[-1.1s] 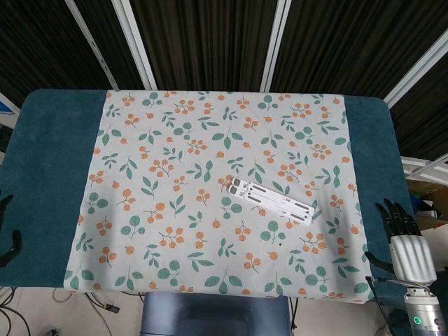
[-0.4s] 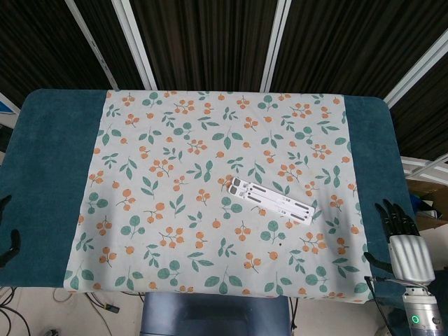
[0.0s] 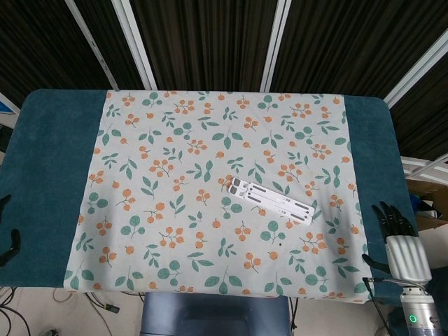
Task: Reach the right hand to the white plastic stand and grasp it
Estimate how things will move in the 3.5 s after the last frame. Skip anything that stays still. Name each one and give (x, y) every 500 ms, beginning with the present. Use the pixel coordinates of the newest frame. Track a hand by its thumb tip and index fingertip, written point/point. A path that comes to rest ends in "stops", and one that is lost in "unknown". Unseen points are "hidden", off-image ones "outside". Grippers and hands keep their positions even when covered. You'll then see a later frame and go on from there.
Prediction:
white plastic stand: (272, 201) (272, 201) (272, 201) (272, 201) (272, 201) (271, 201) (271, 200) (271, 190)
right robot hand: (363, 255)/(372, 206) (327, 245)/(328, 195) (295, 224)/(291, 177) (267, 215)/(262, 174) (265, 213)/(262, 181) (265, 212)/(262, 184) (265, 210)/(263, 184) (265, 200)/(266, 173)

